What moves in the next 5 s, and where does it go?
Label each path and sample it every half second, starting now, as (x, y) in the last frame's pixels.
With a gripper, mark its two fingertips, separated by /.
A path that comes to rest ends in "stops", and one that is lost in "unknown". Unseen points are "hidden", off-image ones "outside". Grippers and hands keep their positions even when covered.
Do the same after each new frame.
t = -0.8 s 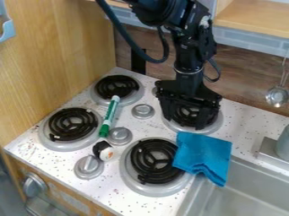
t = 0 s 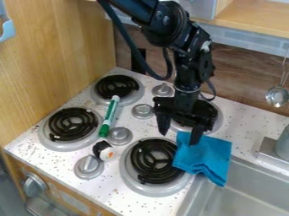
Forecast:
blue cloth: (203, 156) (203, 156) (203, 156) (195, 151) (186, 145) (177, 139) (168, 131) (159, 125) (158, 124) (172, 132) (192, 144)
black robot gripper: (163, 135)/(193, 145) (176, 142)/(204, 153) (189, 142)/(219, 152) (183, 140)/(205, 148) (177, 139)/(191, 143) (171, 137)/(178, 139) (161, 132)/(168, 133) (153, 127)/(160, 129) (153, 125)/(160, 127) (168, 133)/(176, 135) (186, 145)/(195, 147)

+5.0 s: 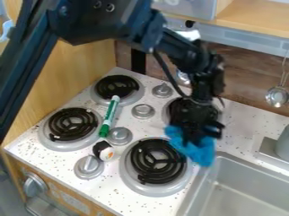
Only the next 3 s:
blue cloth: (192, 144) (197, 152) (200, 156) (184, 141) (180, 137) (176, 133) (173, 129)
black robot gripper: (186, 145)/(195, 147) (190, 151)/(199, 154) (191, 155)/(200, 158) (176, 141)/(185, 143) (167, 134)/(182, 138) (158, 127)/(179, 133) (149, 121)/(176, 129)

